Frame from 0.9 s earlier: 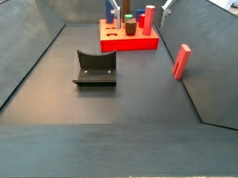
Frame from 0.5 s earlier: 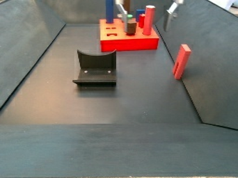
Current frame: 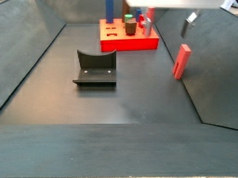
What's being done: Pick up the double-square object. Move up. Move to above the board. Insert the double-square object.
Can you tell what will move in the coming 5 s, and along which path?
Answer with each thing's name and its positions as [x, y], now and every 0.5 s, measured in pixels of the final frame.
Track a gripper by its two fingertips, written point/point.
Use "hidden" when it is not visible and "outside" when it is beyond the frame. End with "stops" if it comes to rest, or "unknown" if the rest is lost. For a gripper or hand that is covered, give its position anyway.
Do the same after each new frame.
red double-square slotted block: [181, 62] [181, 62] [181, 62] [181, 62] [175, 62] [174, 62] [174, 58] [175, 44] [176, 29] [171, 14] [167, 2]
gripper: [147, 35]/[179, 36] [164, 47]/[192, 48] [164, 50]/[192, 50] [162, 57]/[189, 57] [169, 58]/[181, 57] [168, 58]/[180, 58] [167, 56]/[179, 56] [171, 42]/[184, 42] [169, 21]/[182, 20] outside outside

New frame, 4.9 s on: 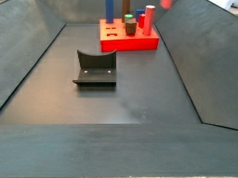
red double-square slotted block: [167, 2] hidden hidden hidden [120, 1] [120, 2] [118, 3] [113, 5] [111, 8] [111, 13] [111, 17]
gripper: outside outside outside outside outside outside outside outside/[114, 1] [110, 0]/[111, 3] [111, 6]/[112, 9] [111, 10]/[112, 13]

